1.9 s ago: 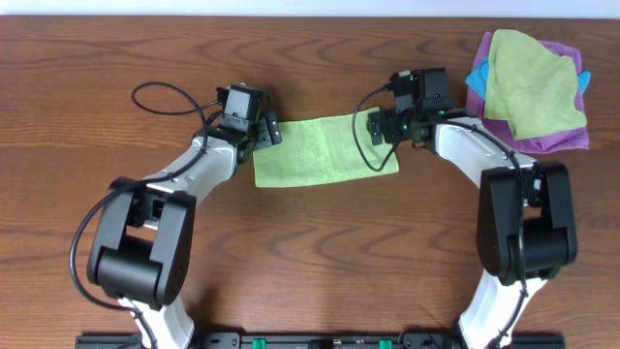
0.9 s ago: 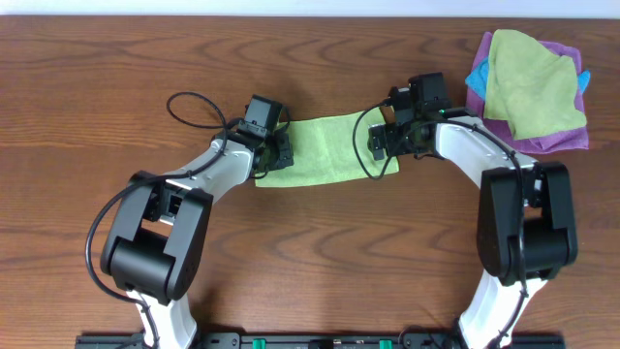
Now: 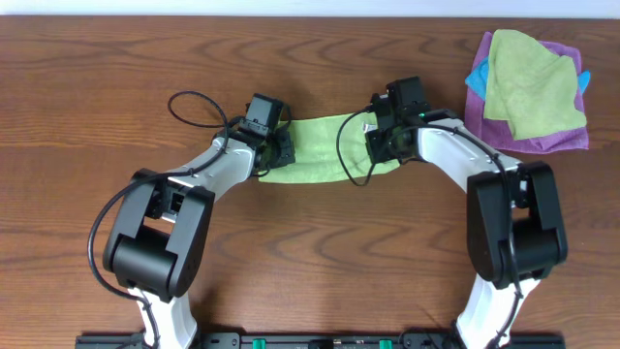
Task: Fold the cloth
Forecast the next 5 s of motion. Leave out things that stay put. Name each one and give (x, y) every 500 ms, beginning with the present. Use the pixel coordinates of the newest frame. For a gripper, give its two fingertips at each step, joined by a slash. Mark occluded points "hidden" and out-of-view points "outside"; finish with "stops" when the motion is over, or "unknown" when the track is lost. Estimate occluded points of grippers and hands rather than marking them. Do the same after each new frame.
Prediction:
light green cloth: (326, 148) (326, 148) (321, 146) (305, 151) (292, 155) (289, 155) (278, 153) (267, 152) (258, 149) stops
robot's left gripper: (283, 154)/(284, 154) (283, 154)/(284, 154) (283, 154)/(284, 154) (274, 152)/(309, 146) (249, 159)/(289, 154) (181, 146)/(231, 144) (140, 181)/(194, 179) (140, 182)/(194, 181) (142, 182)/(196, 180) (144, 181)/(197, 179) (173, 187)/(224, 187)
robot's right gripper: (375, 149)/(376, 149) (374, 148)/(374, 148) (367, 141)/(367, 141) (334, 152)/(334, 152) (330, 151)/(330, 151) (328, 150)/(328, 150) (307, 150)/(307, 150) (290, 149)/(290, 149) (281, 147)/(281, 147) (234, 154)/(278, 141) (263, 161)/(305, 145)

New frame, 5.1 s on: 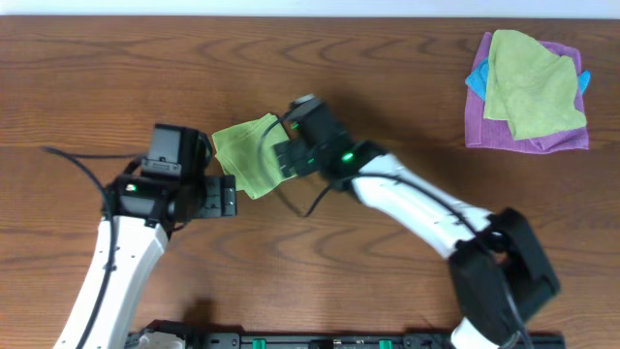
robot's left gripper: (186, 195)/(234, 195) (228, 181)/(267, 173) (226, 171)/(262, 157) (230, 172)/(264, 155) (225, 182)/(259, 164) (225, 167)/(259, 149) (226, 164)/(260, 146) (230, 156)/(247, 147) (225, 161)/(235, 156) (219, 162)/(232, 155) (212, 166)/(228, 159)
robot's right gripper: (279, 153)/(321, 138) (336, 127)/(377, 113) stops

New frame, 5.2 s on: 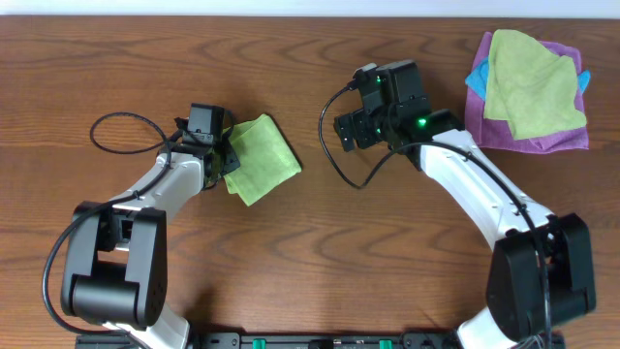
light green cloth: (257, 158) (257, 158) (253, 158) (252, 158) (251, 158) (249, 157) (248, 155) stops
robot's left gripper: (213, 165)/(225, 159) (208, 166)/(225, 158) (215, 161)/(221, 158) (218, 159)/(219, 158) (216, 161)/(217, 160) (213, 154)/(216, 153) (211, 148)/(214, 147) (202, 133)/(218, 128) (180, 161)/(223, 153) (158, 164)/(209, 156) (159, 157)/(209, 150)
robot's right gripper: (336, 126)/(376, 109) (336, 126)/(376, 109) (336, 126)/(376, 109) (336, 126)/(376, 109) (336, 126)/(376, 109) (335, 125)/(376, 108) (335, 125)/(376, 108) (335, 125)/(376, 107) (367, 129)/(411, 114) (466, 159)/(520, 156) (447, 222)/(496, 226)

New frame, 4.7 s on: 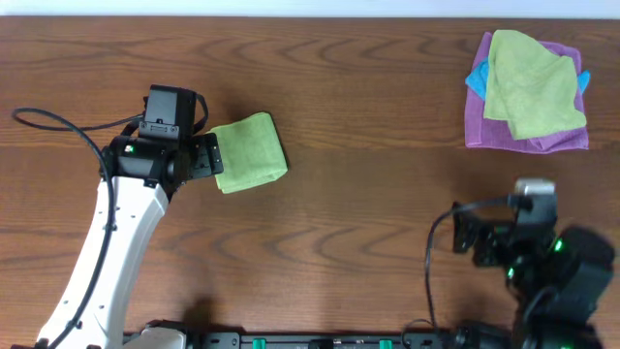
light green cloth: (245, 151) (245, 151) (245, 151) (245, 151) (245, 151) (245, 151) (245, 151) (244, 152) (243, 154) (239, 148) (202, 112)
robot's left gripper: (158, 163)/(209, 155) (159, 151)/(210, 144) (165, 156)/(215, 149) (173, 164)/(222, 159) (190, 167)/(237, 160) (208, 186)/(241, 150) (265, 213)/(270, 170) (250, 208)/(250, 168) (244, 192)/(243, 167) (234, 172)/(234, 171) (193, 99)/(193, 98)
robot's right gripper: (457, 200)/(511, 198) (446, 231)/(494, 237) (446, 228)/(494, 235) (441, 229)/(488, 233) stops

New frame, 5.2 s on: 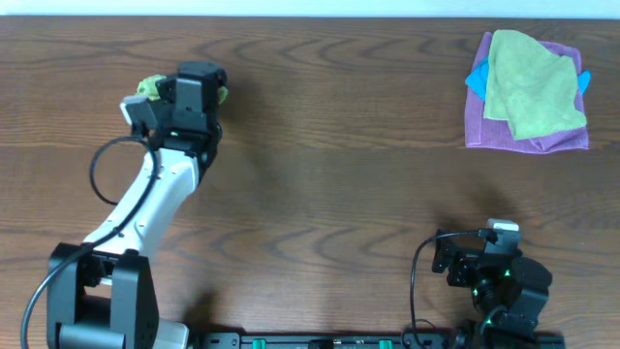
light green cloth: (184, 95) (173, 64) (177, 47) (191, 53) (193, 65) (196, 76) (196, 79) (195, 79) (194, 81) stops
robot's left gripper: (176, 83)/(175, 82) (165, 51)/(164, 50) (163, 7)/(163, 5) (183, 40)/(184, 39) (176, 86)/(194, 52) (180, 92)/(198, 56) (169, 35)/outside (179, 70)/(192, 35) (204, 55)/(219, 23) (208, 73)/(228, 42) (186, 100)/(210, 67)

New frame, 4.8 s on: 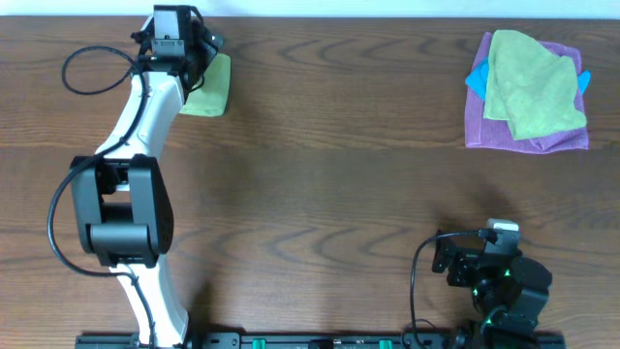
robot's left gripper: (186, 72)/(210, 38) (185, 118)/(205, 85) (169, 87)/(186, 50) (178, 94)/(189, 59) (170, 76)/(185, 40) (113, 136)/(164, 115) (150, 245)/(199, 240) (154, 252)/(203, 250) stops

